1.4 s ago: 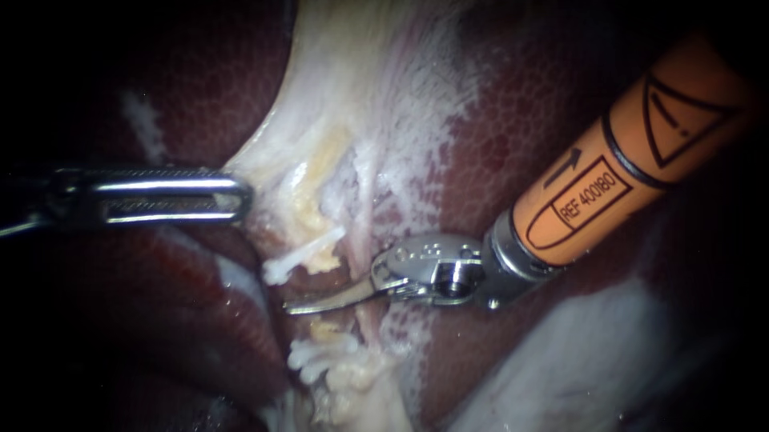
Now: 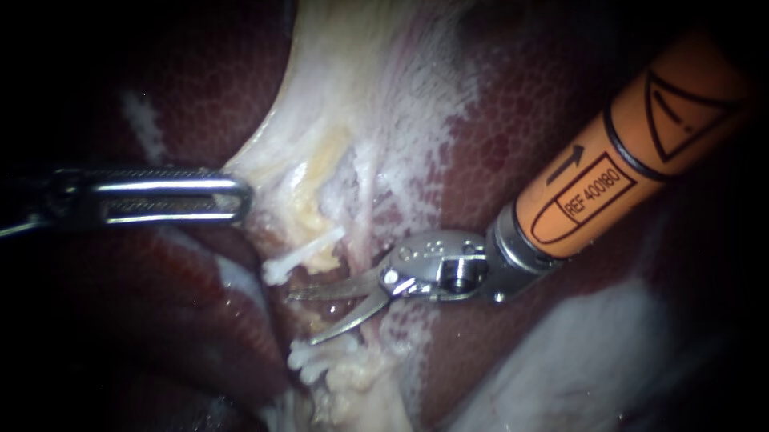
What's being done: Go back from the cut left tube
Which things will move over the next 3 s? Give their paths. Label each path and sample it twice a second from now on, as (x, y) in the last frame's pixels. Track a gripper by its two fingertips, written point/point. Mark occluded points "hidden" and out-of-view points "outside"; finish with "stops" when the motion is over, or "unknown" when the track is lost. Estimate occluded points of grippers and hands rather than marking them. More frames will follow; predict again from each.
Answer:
pale gallbladder with clipped duct: (322, 126) (322, 126) (322, 126) (323, 126) (329, 124) (348, 122) (364, 121)
left gripper (forceps): (249, 191)/(246, 210) (249, 191)/(246, 210) (251, 191)/(249, 210) (254, 191)/(251, 210) (261, 190)/(259, 209) (294, 190)/(291, 208) (324, 193)/(321, 209)
right gripper (scissors): (287, 296)/(310, 343) (338, 286)/(365, 338) (413, 247)/(445, 314) (447, 222)/(474, 293) (452, 214)/(479, 287) (462, 213)/(489, 286) (469, 213)/(496, 286)

